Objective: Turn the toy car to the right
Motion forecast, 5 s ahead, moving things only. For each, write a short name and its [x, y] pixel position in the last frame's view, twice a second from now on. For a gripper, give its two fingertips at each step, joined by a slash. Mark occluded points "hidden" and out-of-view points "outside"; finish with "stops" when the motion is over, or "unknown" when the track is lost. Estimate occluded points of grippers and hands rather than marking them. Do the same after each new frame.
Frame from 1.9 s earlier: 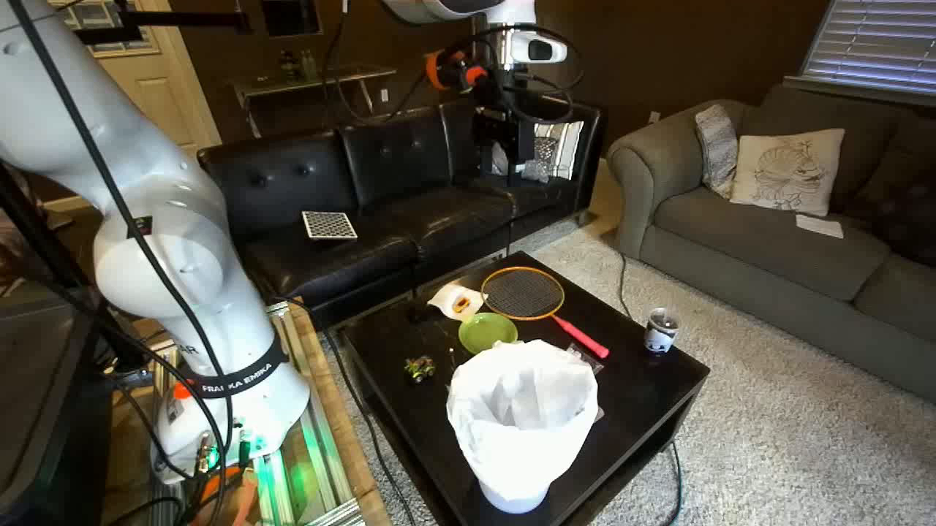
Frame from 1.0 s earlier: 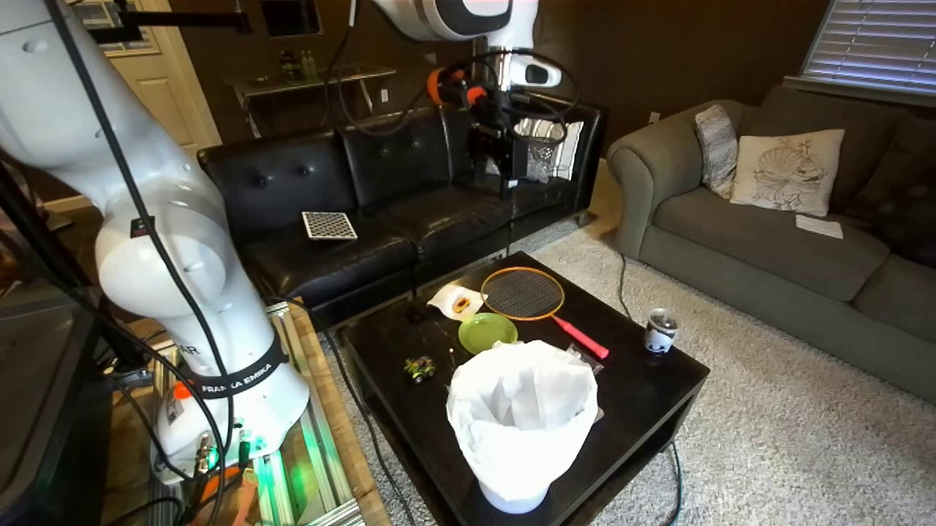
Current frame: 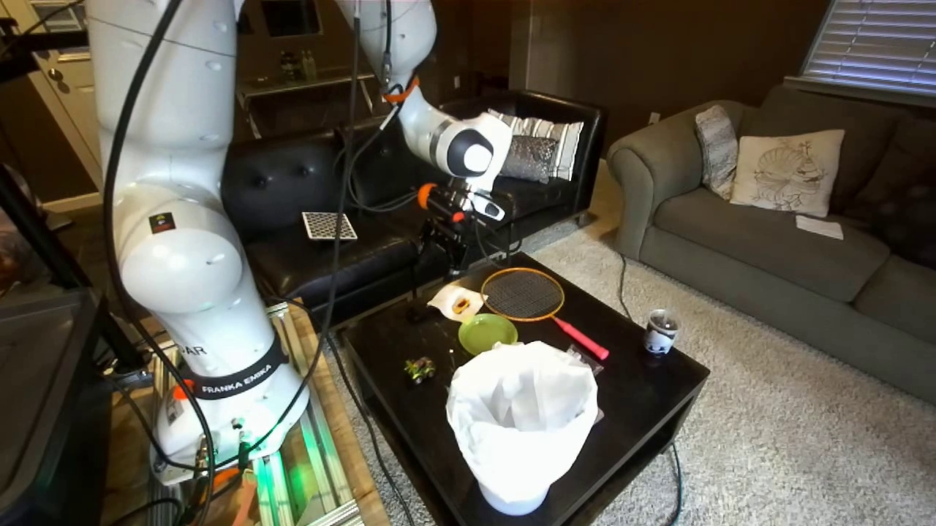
gripper: [448, 282]/[425, 263] [451, 281]/[428, 263] [437, 291]/[413, 274] [428, 312]/[407, 298] [438, 333]/[417, 318] [444, 339]/[424, 324] [438, 347]/[418, 331] [429, 352]/[410, 336] [427, 365]/[409, 347] [431, 373]/[414, 354] [429, 374]/[417, 361]

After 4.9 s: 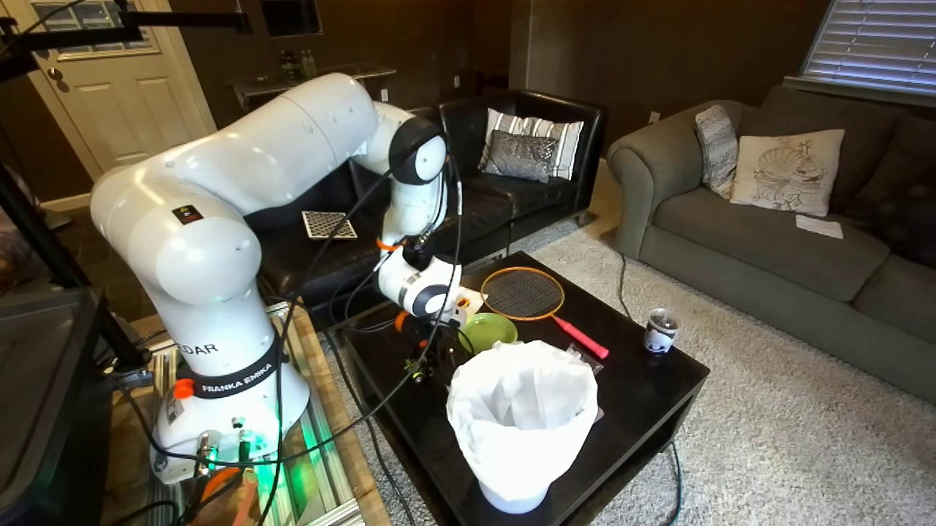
green toy car: [420, 368] [421, 360] [421, 351] [417, 346] [407, 343] [408, 344] [417, 348] [423, 352] [423, 358] stops
gripper: [430, 374]/[416, 359] [427, 373]/[417, 362] [431, 360]/[426, 346] [423, 356]/[424, 342] [411, 354]/[415, 341] [412, 355]/[416, 342] [418, 356]/[426, 344] [418, 357]/[430, 346] [417, 361]/[432, 352] [418, 365]/[434, 358] [415, 368]/[433, 359]

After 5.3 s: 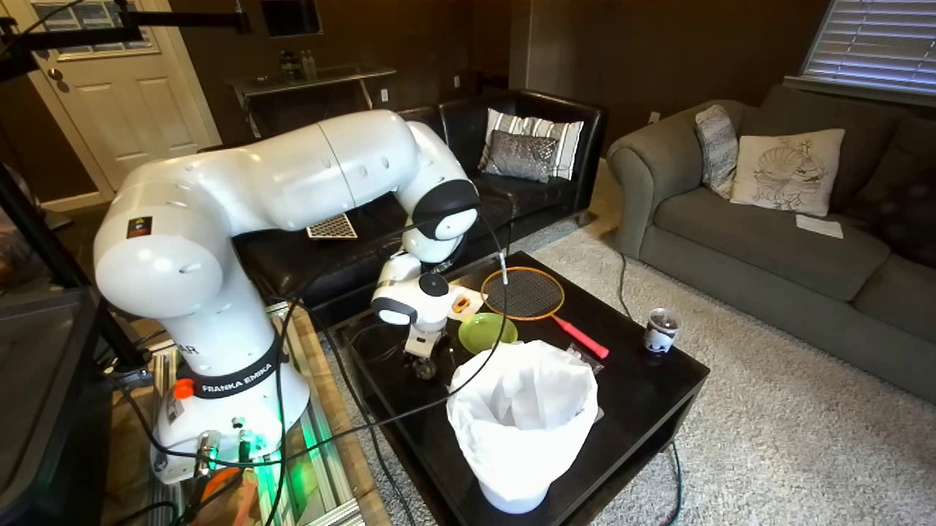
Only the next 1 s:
gripper: [412, 368]/[438, 356] [415, 362]/[441, 350] [411, 349]/[438, 336]

